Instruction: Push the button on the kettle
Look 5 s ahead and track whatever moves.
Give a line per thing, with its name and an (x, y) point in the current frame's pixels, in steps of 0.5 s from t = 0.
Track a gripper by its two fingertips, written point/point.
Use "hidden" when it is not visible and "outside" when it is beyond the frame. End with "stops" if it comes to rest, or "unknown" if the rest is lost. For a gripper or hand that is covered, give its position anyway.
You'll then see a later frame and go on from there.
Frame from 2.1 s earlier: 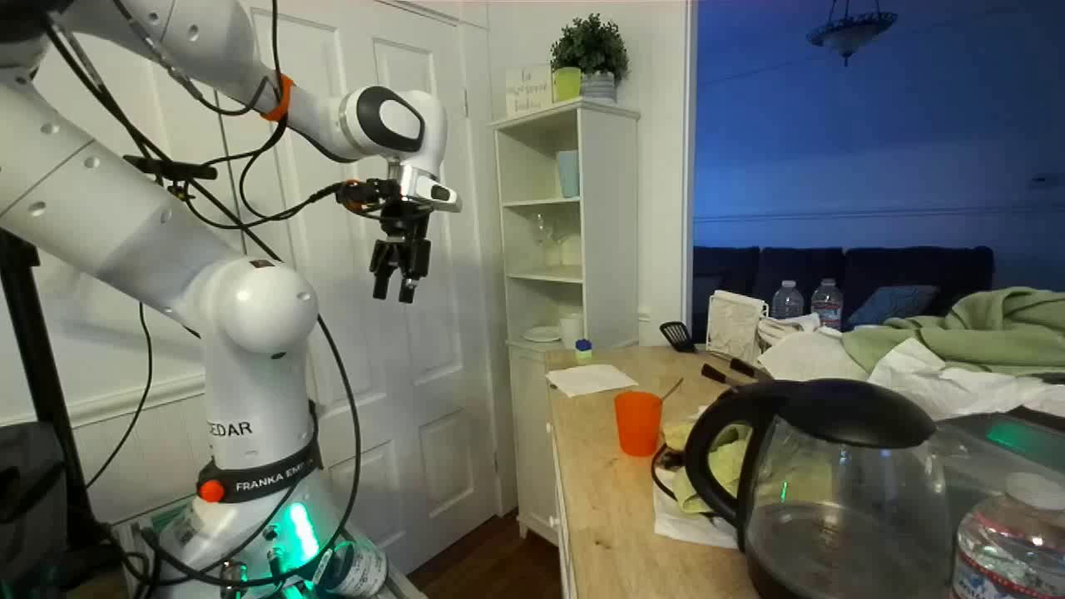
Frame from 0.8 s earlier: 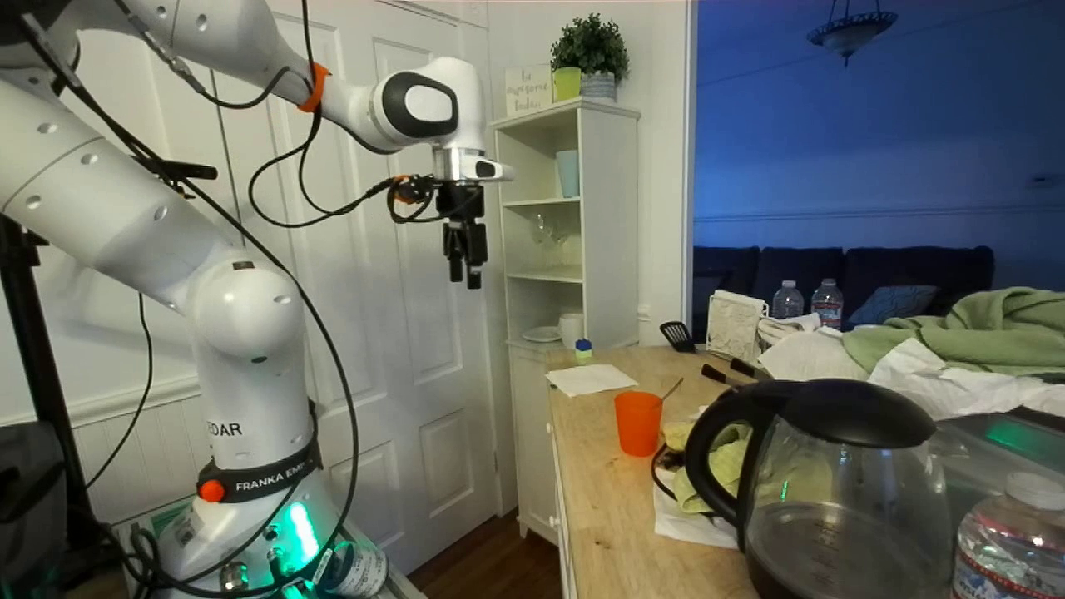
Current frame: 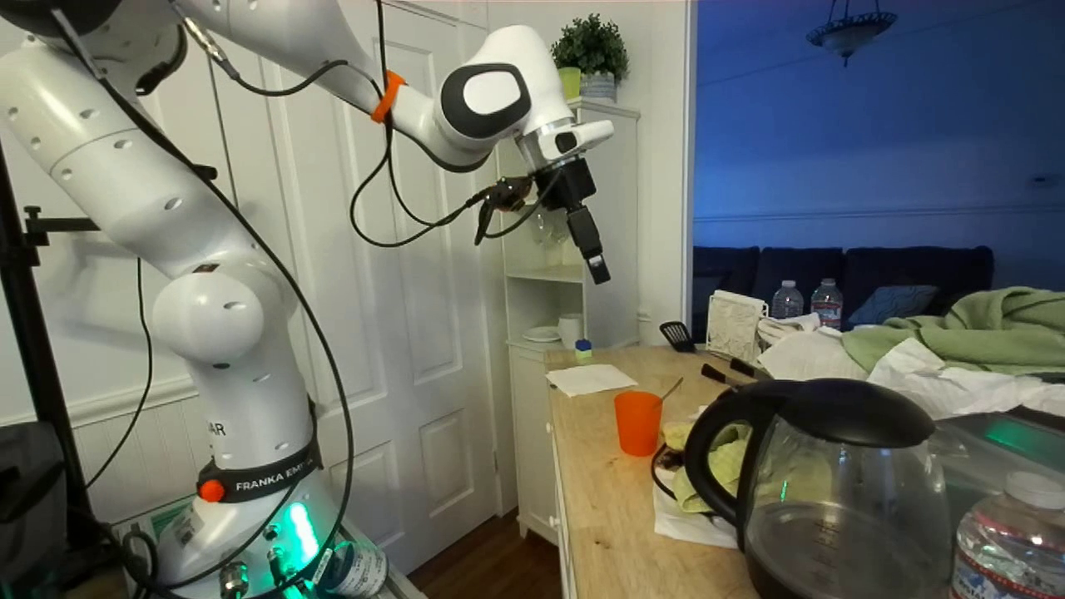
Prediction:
gripper: (604, 281)/(599, 273) (619, 283)/(622, 276) (619, 284)/(622, 277) (640, 302)/(646, 292) (690, 324)/(694, 317) (707, 331)/(708, 331) (711, 340)/(712, 340) (712, 363)/(713, 363) (725, 376)/(726, 376) stops

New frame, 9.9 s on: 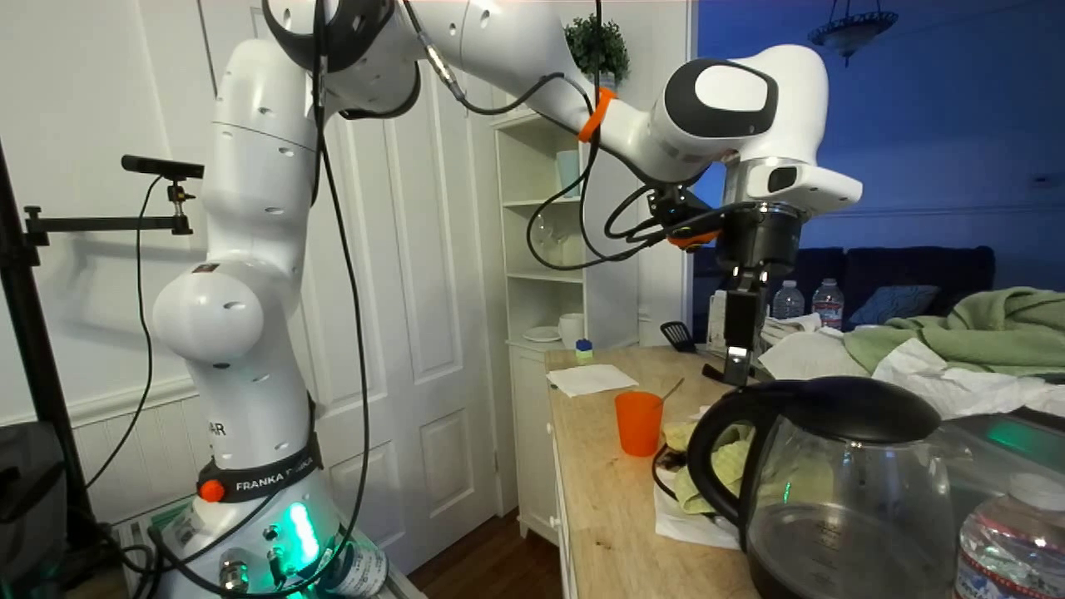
gripper: (737, 385)/(737, 385) (742, 381)/(742, 381) (741, 382)/(741, 382) (738, 392)/(738, 392) (714, 394)/(714, 394) (693, 386)/(693, 386) (705, 375)/(705, 374) (709, 382)/(709, 382) (719, 387)/(719, 387) stops

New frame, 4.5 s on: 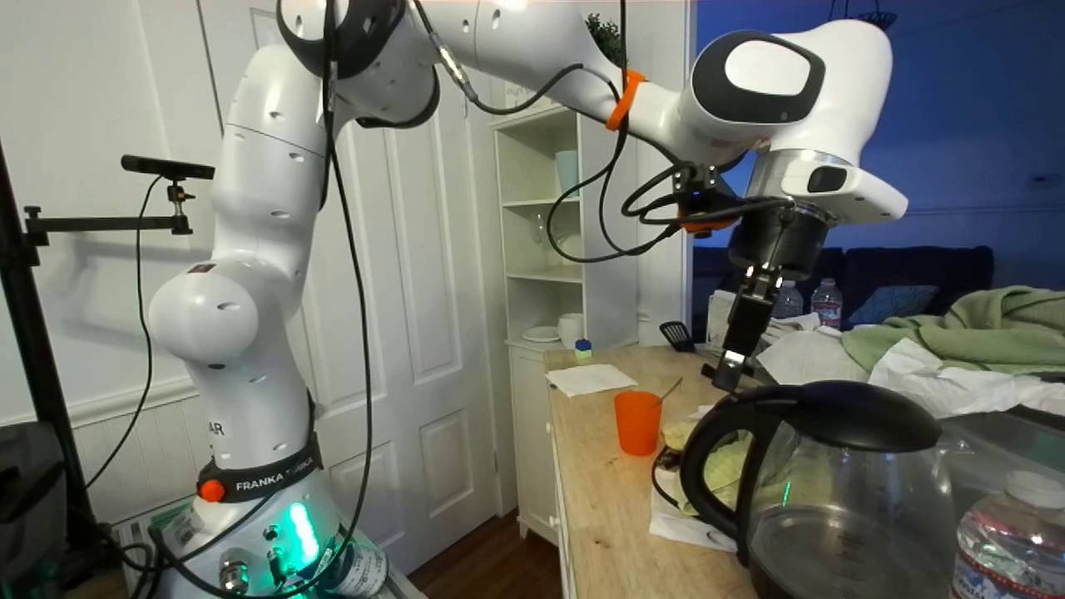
glass kettle with black lid and handle: (829, 494) (829, 494) (830, 494) (831, 494) (845, 494) (850, 494) (850, 493) (850, 487) (850, 481) stops
gripper: (724, 389)/(724, 389) (723, 390)/(723, 390) (724, 390)/(724, 390) (726, 390)/(726, 390) (741, 391)/(741, 391) (745, 392)/(745, 392) (747, 393)/(747, 393) (748, 393)/(748, 393) (750, 392)/(748, 392) (777, 378)/(767, 379) (741, 311)/(717, 309)

